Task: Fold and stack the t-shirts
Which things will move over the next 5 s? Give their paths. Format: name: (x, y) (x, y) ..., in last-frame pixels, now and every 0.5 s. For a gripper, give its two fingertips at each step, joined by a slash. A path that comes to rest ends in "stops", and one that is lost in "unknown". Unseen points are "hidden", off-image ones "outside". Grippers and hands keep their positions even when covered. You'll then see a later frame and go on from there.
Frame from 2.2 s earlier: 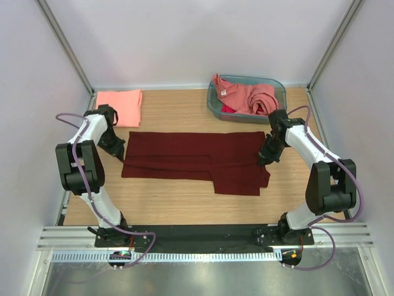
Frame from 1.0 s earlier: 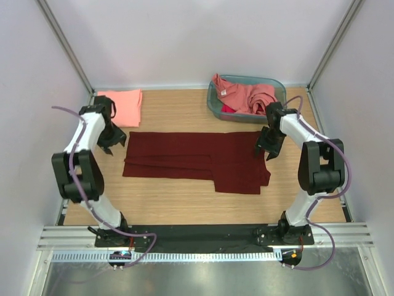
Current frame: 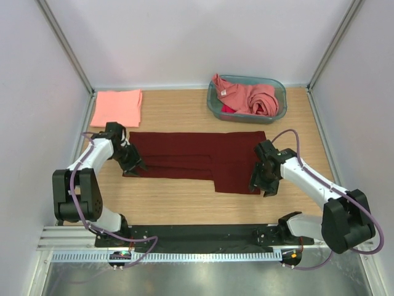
maroon t-shirt: (201, 159) (201, 159) (199, 157) (198, 157) (198, 156) (199, 155) (199, 155) (199, 155) (198, 156) (195, 160) (191, 164)
robot's left gripper: (140, 174)/(147, 169) (142, 174)/(148, 169) (142, 171)/(148, 167) (141, 167)/(148, 163) (141, 168)/(148, 164) (141, 169)/(148, 164) (141, 169)/(148, 165) (141, 165)/(148, 161) (141, 170)/(147, 165) (138, 175)/(145, 168) (135, 190)/(143, 182)
robot's right gripper: (252, 191)/(264, 195) (251, 189)/(262, 194) (249, 173)/(249, 173) (249, 145)/(249, 145) (247, 132)/(247, 132) (243, 130)/(243, 130) (243, 131)/(243, 131) (246, 129)/(256, 135) (258, 174)/(263, 176) (264, 177)/(271, 181) (257, 154)/(271, 157)

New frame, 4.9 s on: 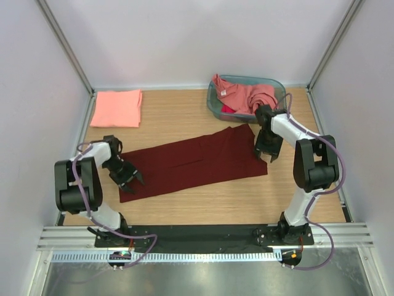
maroon t-shirt: (191, 164) (191, 164) (191, 164) (177, 162) (151, 160) (154, 153) (158, 149) (159, 150) (163, 154) (178, 161) (184, 163)
robot's left gripper: (136, 192)/(143, 184) (132, 174)/(144, 164) (125, 171)/(139, 163) (127, 164)/(145, 158) (122, 171)/(139, 162) (132, 177)/(144, 171) (125, 171)/(145, 166) (125, 168)/(145, 165) (134, 174)/(152, 168) (175, 189)/(192, 181) (186, 157)/(204, 152)
robot's right gripper: (260, 158)/(272, 161) (229, 142)/(247, 149) (213, 147)/(229, 155) (202, 146)/(218, 151) (166, 140)/(182, 140) (169, 119)/(186, 120) (180, 96)/(201, 96) (207, 137)/(228, 134) (218, 144)/(239, 141) (221, 151)/(243, 150) (227, 151)/(250, 152)

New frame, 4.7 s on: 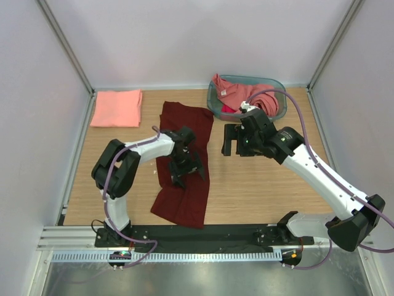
maroon t-shirt: (184, 163) (184, 163) (184, 163) (179, 153) (177, 149) (177, 149) (177, 149) (177, 149) (181, 148) (187, 147) (188, 148)
robot's left gripper: (186, 187)/(203, 179) (182, 129)/(200, 127) (171, 132)/(186, 131) (168, 116)/(179, 110) (169, 114)/(182, 108) (148, 121)/(167, 115) (131, 169)/(151, 162) (128, 177)/(147, 169) (137, 192)/(152, 185) (162, 200)/(172, 195) (168, 203)/(175, 198)
robot's right gripper: (223, 150)/(245, 150) (231, 152)/(254, 152) (234, 148)/(258, 151) (230, 146)/(253, 148) (226, 144)/(249, 146) (208, 177)/(226, 177) (190, 200)/(203, 202) (189, 201)/(197, 203) (201, 201)/(201, 201) (220, 196)/(220, 196) (222, 197)/(222, 197)

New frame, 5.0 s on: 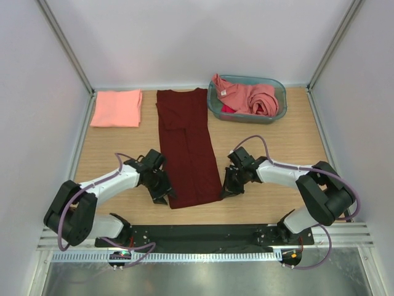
robot's left gripper: (168, 202)/(176, 197) (174, 188)/(174, 188) (173, 201)/(173, 201) (172, 197)/(172, 197) (170, 208)/(170, 208) (163, 206)/(173, 201) (168, 207)/(176, 203) (174, 206)/(174, 206) (169, 213)/(169, 213) (171, 187)/(171, 187) (167, 147)/(167, 147)
robot's right gripper: (221, 197)/(221, 197) (223, 197)/(223, 197) (223, 197)/(223, 197) (223, 197)/(223, 197) (222, 197)/(222, 197) (222, 197)/(222, 197) (222, 197)/(222, 197) (222, 197)/(222, 197) (223, 207)/(223, 207) (213, 177)/(213, 177) (204, 145)/(204, 145)

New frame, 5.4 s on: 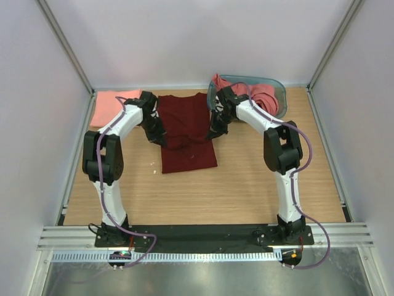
maroon t-shirt: (187, 133) (186, 132) (186, 131) (186, 131) (186, 131) (186, 131) (185, 130) (185, 130) (186, 131) (186, 135) (185, 145)
robot's left gripper: (166, 145)/(166, 145) (165, 142)/(165, 142) (166, 139)/(166, 139) (157, 137)/(165, 133) (171, 145)/(175, 143) (179, 142)/(181, 141) (174, 126)/(177, 124) (177, 152)/(180, 150) (172, 162)/(174, 160) (171, 161)/(173, 160) (174, 176)/(177, 175)
robot's right gripper: (206, 140)/(206, 140) (205, 138)/(205, 138) (207, 137)/(207, 137) (204, 124)/(212, 128) (196, 141)/(201, 143) (196, 147)/(196, 147) (198, 156)/(198, 156) (197, 158)/(197, 158) (209, 163)/(209, 163) (208, 161)/(208, 161) (215, 174)/(215, 174)

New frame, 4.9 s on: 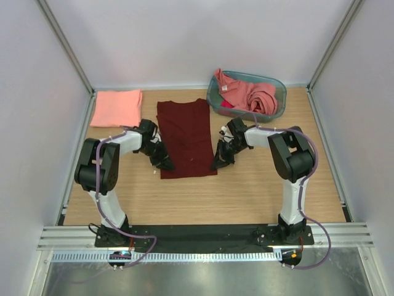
maroon t-shirt: (186, 139) (184, 158) stops
robot's left gripper: (172, 170)/(174, 168) (167, 189)/(174, 186) (170, 166)/(174, 163) (165, 166)/(168, 163) (157, 164)/(164, 160) (163, 179)/(167, 177) (161, 186)/(163, 184) (167, 201)/(168, 200) (165, 182)/(168, 180) (165, 164)/(168, 163) (156, 159)/(168, 154)
robot's right gripper: (212, 169)/(212, 169) (224, 184)/(224, 184) (201, 159)/(201, 159) (204, 156)/(205, 156) (207, 155)/(207, 155) (194, 168)/(194, 168) (208, 179)/(208, 179) (210, 189)/(210, 189) (213, 181)/(213, 181) (204, 154)/(204, 154) (210, 149)/(219, 152)

